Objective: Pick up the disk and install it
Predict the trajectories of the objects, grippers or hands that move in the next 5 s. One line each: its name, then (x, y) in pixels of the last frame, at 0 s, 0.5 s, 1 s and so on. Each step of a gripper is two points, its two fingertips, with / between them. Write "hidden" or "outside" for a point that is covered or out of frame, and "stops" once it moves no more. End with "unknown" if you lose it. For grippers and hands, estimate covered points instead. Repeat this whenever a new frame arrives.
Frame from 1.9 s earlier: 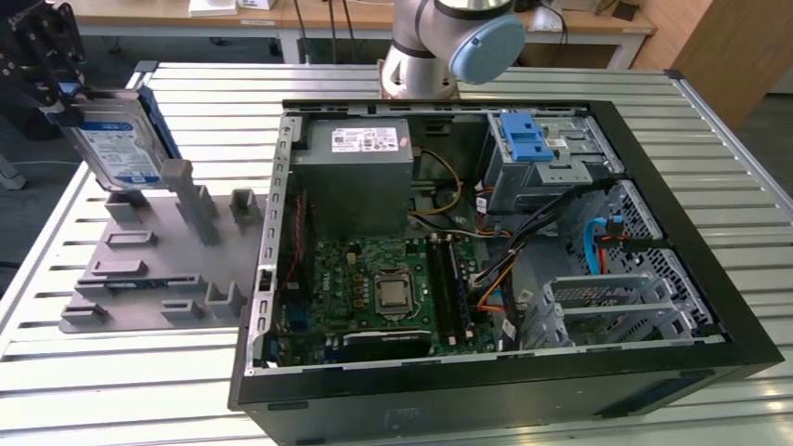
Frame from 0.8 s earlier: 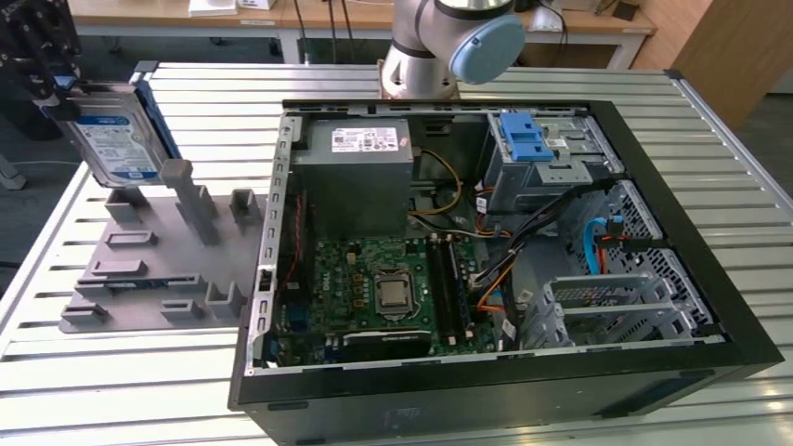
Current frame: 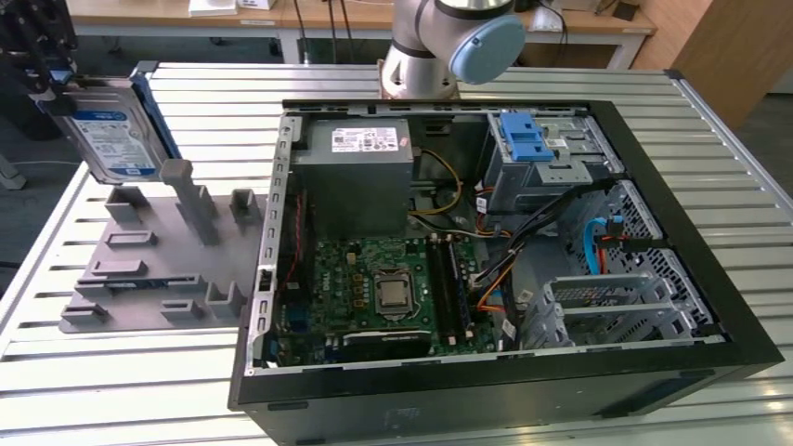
hard drive in blue caddy: (114, 130) (113, 128) (111, 126) (110, 123) (107, 119) (105, 115) (102, 111) (100, 106) (98, 102) (96, 98) (93, 94)
black robot gripper: (62, 113)/(68, 100) (60, 110)/(66, 97) (58, 107)/(64, 94) (55, 103)/(61, 91) (52, 99)/(58, 86) (48, 94)/(55, 82) (45, 89)/(51, 77) (41, 84)/(48, 72) (38, 79)/(45, 67) (34, 74)/(41, 62) (30, 69)/(38, 57)

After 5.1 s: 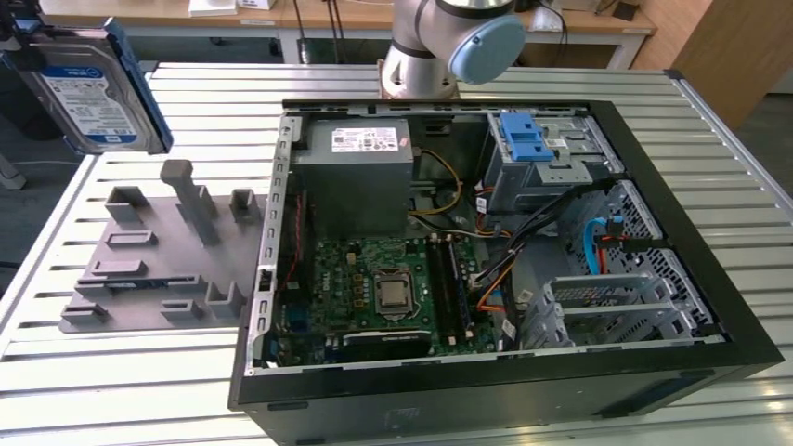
hard drive in blue caddy: (93, 93) (90, 89) (88, 85) (84, 79) (81, 72) (78, 67) (75, 61) (73, 55) (69, 48) (67, 41) (63, 35)
black robot gripper: (30, 68)/(37, 56) (26, 63)/(33, 51) (22, 58)/(30, 45) (18, 51)/(26, 39) (14, 43)/(21, 31) (9, 37)/(16, 25) (4, 30)/(12, 18) outside outside outside outside

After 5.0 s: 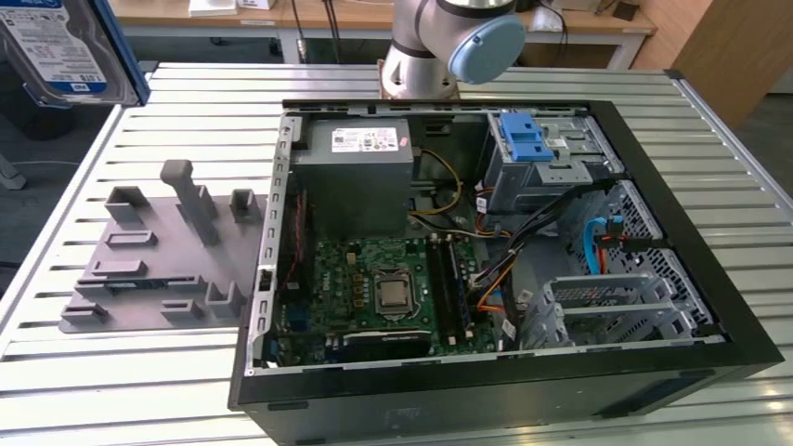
hard drive in blue caddy: (63, 35) (61, 31) (59, 28) (61, 28) (63, 29) (66, 31) (73, 33) (80, 35) (87, 37) (95, 38) (103, 40)

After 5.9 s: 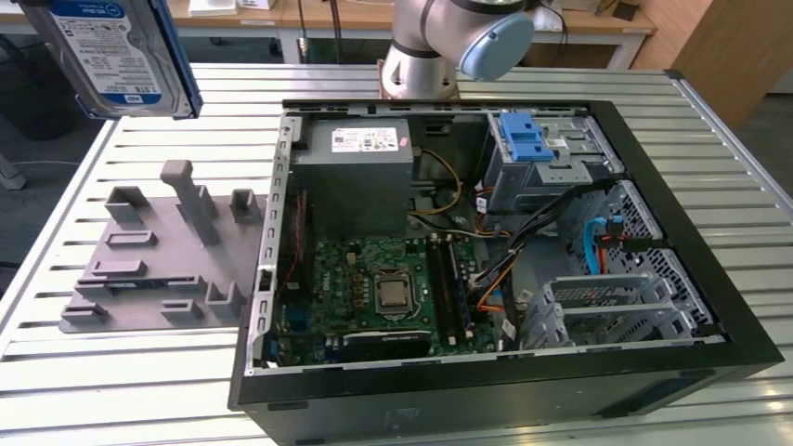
hard drive in blue caddy: (119, 42) (125, 43) (132, 43) (140, 44) (150, 44) (157, 46) (162, 48) (167, 50) (172, 53) (178, 56) (186, 60)
black robot gripper: (41, 4)/(48, 0) (49, 5)/(57, 0) (57, 5)/(65, 0) (67, 6)/(74, 0) (78, 7)/(86, 0) (85, 9)/(92, 0) (90, 11)/(98, 1) (96, 13)/(103, 1) (102, 16)/(109, 2) (109, 19)/(116, 5) (118, 23)/(125, 9)

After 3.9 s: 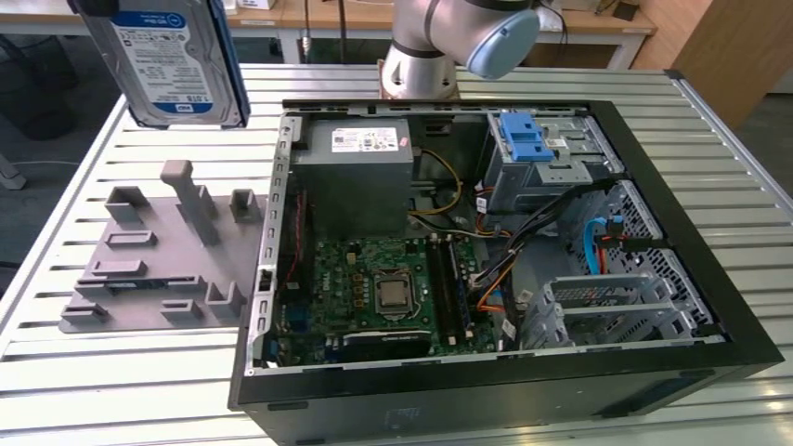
hard drive in blue caddy: (171, 52) (177, 56) (185, 59) (193, 63) (207, 67) (222, 68) (238, 70) (254, 71) (271, 72) (287, 73) (305, 74)
black robot gripper: (100, 15)/(108, 1) (107, 18)/(115, 5) (116, 22)/(123, 9) (125, 26)/(133, 12) (141, 30)/(148, 16) (159, 31)/(165, 18) (177, 33)/(183, 19) (196, 34)/(202, 21) (216, 36)/(221, 22) (235, 37)/(240, 24) (256, 38)/(260, 25)

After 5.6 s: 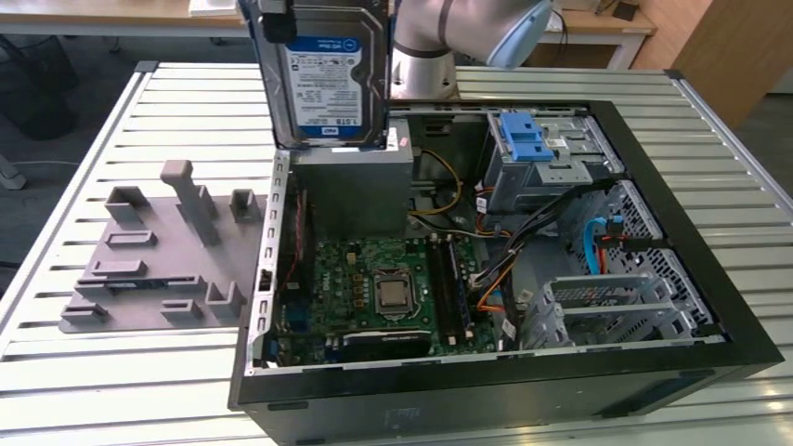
hard drive in blue caddy: (326, 76) (342, 77) (361, 78) (373, 79) (379, 79) (381, 80) (382, 87) (388, 100) (401, 104) (418, 105) (434, 105)
black robot gripper: (280, 40)/(284, 26) (300, 41)/(303, 27) (321, 43)/(323, 30) (334, 44)/(336, 31) (341, 45)/(342, 31) (342, 46)/(343, 32) (342, 53)/(343, 39) (348, 69)/(349, 54) (362, 73)/(363, 58) (382, 74)/(383, 59) (400, 74)/(400, 59)

